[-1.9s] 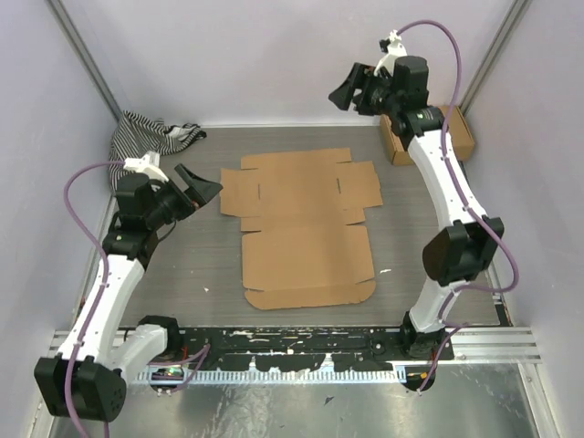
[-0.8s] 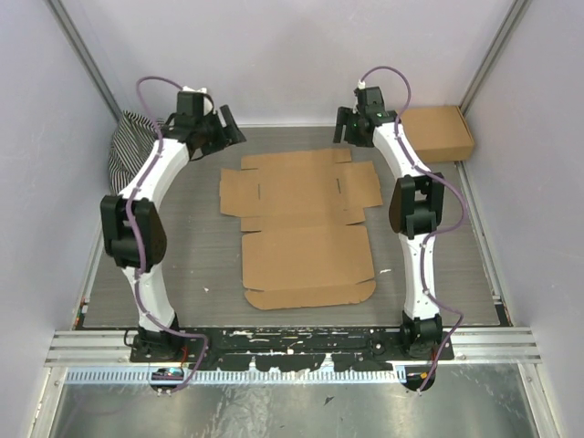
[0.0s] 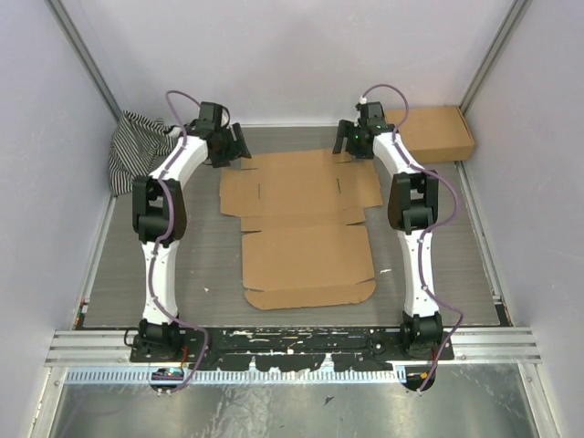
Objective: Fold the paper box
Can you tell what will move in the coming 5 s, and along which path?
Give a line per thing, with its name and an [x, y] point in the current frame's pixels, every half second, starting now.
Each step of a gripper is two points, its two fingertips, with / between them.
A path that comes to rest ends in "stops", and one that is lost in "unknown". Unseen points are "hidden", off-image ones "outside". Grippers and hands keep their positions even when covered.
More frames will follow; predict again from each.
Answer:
brown cardboard box blank: [302, 228] [302, 228] [298, 231] [298, 235] [299, 237] [299, 239] [299, 240] [302, 241] [309, 242] stops
robot's left gripper: [230, 164]/[249, 156] [232, 163]/[251, 156] [234, 166]/[251, 159] [235, 172]/[252, 165] [232, 179]/[251, 171] [225, 179]/[244, 171] [228, 178]/[246, 171] [235, 175]/[244, 172] [250, 167]/[258, 164] [267, 164]/[276, 161] [270, 170]/[279, 167]
robot's right gripper: [334, 152]/[355, 156] [334, 154]/[352, 157] [336, 158]/[343, 159] [339, 159]/[339, 159] [335, 160]/[336, 160] [336, 162]/[336, 162] [336, 163]/[337, 163] [337, 163]/[338, 163] [336, 163]/[337, 163] [334, 164]/[334, 164] [322, 171]/[334, 173]

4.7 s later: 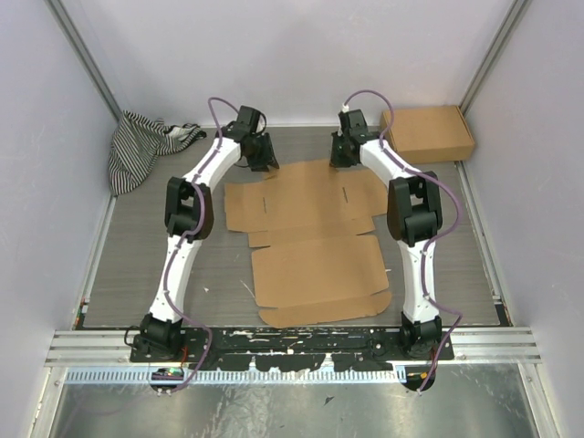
brown cardboard box blank: [311, 242] [312, 240] [313, 237] [313, 237] [313, 237] [311, 237] [306, 235] [303, 234] [300, 233] stops
robot's left gripper: [269, 170]/[278, 167] [271, 167]/[281, 163] [245, 172]/[265, 162] [249, 198]/[260, 190] [244, 229]/[261, 222] [243, 243]/[261, 236] [239, 246]/[257, 239] [242, 239]/[257, 234] [248, 222]/[263, 218] [258, 226]/[272, 223] [263, 224]/[278, 220]
robot's right gripper: [331, 165]/[334, 166] [319, 169]/[332, 170] [323, 170]/[339, 172] [358, 197]/[378, 202] [360, 214]/[380, 220] [361, 223]/[367, 225] [360, 221]/[364, 222] [358, 221]/[360, 222] [353, 222]/[355, 222] [337, 217]/[345, 218] [319, 221]/[329, 221]

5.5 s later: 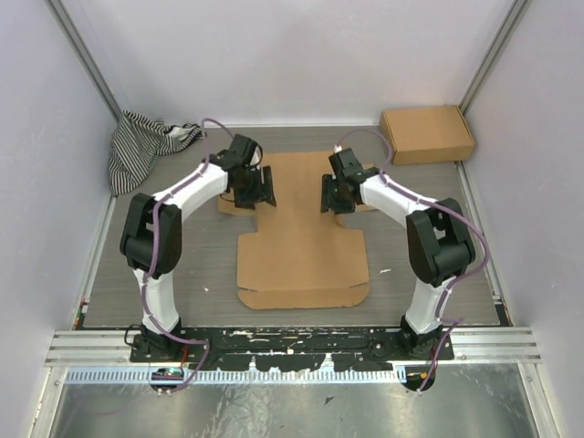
brown cardboard box blank: [300, 229] [300, 229] [300, 229] [300, 229] [296, 222] [293, 222] [293, 232] [288, 231] [288, 230] [291, 231] [290, 226]
robot's left gripper: [254, 207]/[274, 204] [244, 136]/[266, 132] [243, 159]/[261, 155] [246, 157]/[260, 154] [250, 159]/[250, 159] [247, 139]/[247, 139] [254, 153]/[254, 153] [253, 150]/[253, 150] [253, 148]/[253, 148] [228, 144]/[257, 150] [235, 161]/[245, 161]
robot's right gripper: [324, 211]/[337, 212] [364, 169]/[381, 174] [360, 180]/[377, 184] [356, 182]/[372, 186] [356, 181]/[372, 185] [357, 164]/[373, 167] [361, 152]/[379, 154] [355, 160]/[367, 162] [357, 167]/[358, 167] [353, 168]/[353, 168] [342, 163]/[342, 163]

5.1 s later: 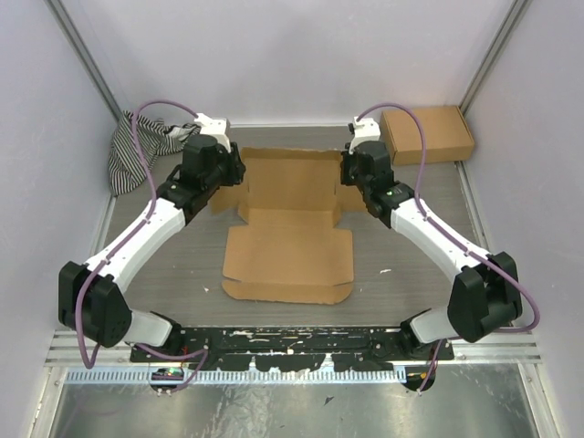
brown cardboard box blank: [289, 224] [291, 227] [290, 230] [286, 235] [283, 248] [272, 240] [267, 230] [267, 238] [263, 249] [259, 260] [252, 258]
robot's left gripper: [234, 166]/[244, 167] [227, 175]/[240, 175] [227, 164]/[240, 165] [237, 168]/[242, 168] [233, 181]/[233, 181] [226, 183]/[226, 183] [234, 168]/[234, 168] [231, 169]/[231, 169] [228, 193]/[228, 193] [223, 192]/[223, 192] [220, 196]/[220, 196]
robot's right gripper: [344, 164]/[344, 163] [347, 168]/[348, 168] [345, 173]/[346, 173] [343, 174]/[343, 174] [333, 166]/[346, 164] [383, 159]/[392, 160] [360, 188]/[367, 188] [344, 211]/[354, 210] [332, 211]/[343, 207] [328, 215]/[339, 210] [318, 228]/[329, 221]

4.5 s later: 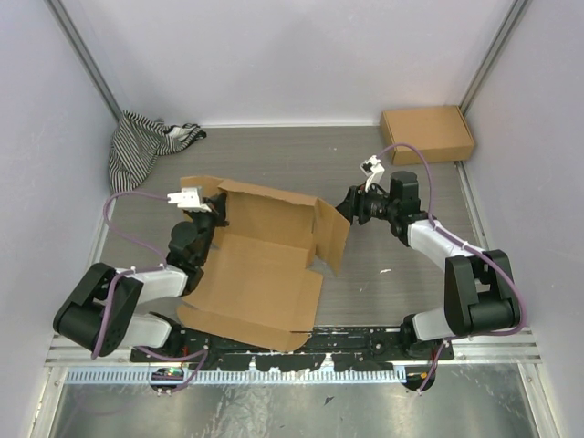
brown cardboard box blank: [259, 261] [251, 258] [249, 252] [251, 257] [253, 262] [250, 268] [249, 270] [249, 269] [251, 267] [254, 262] [259, 256]
robot's left gripper: [223, 193]/[223, 193] [220, 196]/[220, 196] [226, 178]/[226, 178] [227, 181]/[227, 181] [224, 191]/[224, 191] [220, 197]/[220, 197] [219, 200]/[219, 200] [224, 200]/[224, 200] [224, 199]/[224, 199] [226, 197]/[226, 197] [227, 194]/[227, 194]
robot's right gripper: [327, 215]/[339, 209] [319, 229]/[330, 221] [317, 229]/[329, 220] [309, 233]/[323, 222] [309, 234]/[324, 224] [304, 237]/[320, 227] [308, 241]/[325, 230] [302, 249]/[319, 237] [301, 245]/[322, 236] [295, 240]/[319, 234] [304, 237]/[321, 236]

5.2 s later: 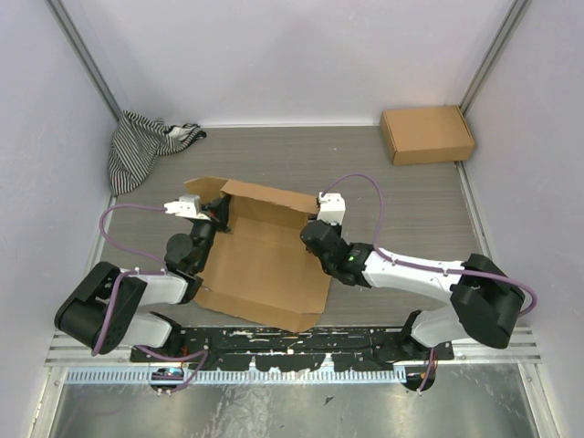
brown cardboard box blank: [264, 254] [270, 249] [288, 226] [308, 222] [308, 224] [310, 223] [313, 224] [314, 225] [307, 226] [301, 228] [296, 228]
robot's left gripper: [227, 194]/[227, 194] [230, 194]/[230, 194] [209, 172]/[230, 170] [192, 179]/[207, 172] [218, 170]/[228, 168] [230, 177]/[239, 178] [244, 185]/[254, 187] [252, 189]/[264, 193] [252, 186]/[265, 190] [248, 189]/[262, 191] [248, 189]/[248, 189]
robot's right gripper: [313, 231]/[323, 231] [326, 223]/[328, 223] [350, 200]/[352, 200] [358, 189]/[359, 189] [353, 189]/[354, 188] [352, 186]/[353, 186] [352, 186]/[353, 186] [352, 186]/[353, 186] [347, 189]/[348, 188] [343, 194]/[344, 194] [340, 196]/[341, 196]

